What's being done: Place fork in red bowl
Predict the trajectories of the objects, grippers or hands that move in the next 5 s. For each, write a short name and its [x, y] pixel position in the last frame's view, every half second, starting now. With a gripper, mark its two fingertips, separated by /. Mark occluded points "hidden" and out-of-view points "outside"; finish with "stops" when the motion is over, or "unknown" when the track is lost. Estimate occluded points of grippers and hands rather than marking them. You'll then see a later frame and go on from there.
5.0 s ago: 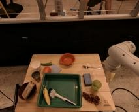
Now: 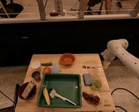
robot gripper: [104, 69]/[106, 68] [103, 68]/[105, 67] [102, 68]/[104, 67] [101, 67]/[103, 66] [100, 66]/[102, 65] [99, 66]/[101, 65] [98, 65]/[100, 64] [97, 64]/[100, 63] [97, 63]/[99, 62] [96, 63]/[98, 62] [95, 62]/[97, 61]

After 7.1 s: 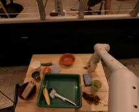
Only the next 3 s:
metal fork: [91, 65] [91, 65] [91, 66] [91, 65] [91, 63] [89, 61] [86, 59]
robot gripper: [88, 66]/[90, 72] [89, 67]/[90, 70] [89, 67]/[90, 68] [90, 66]/[91, 67] [90, 64]/[91, 65] [88, 61]/[89, 62] [86, 59]/[87, 60]

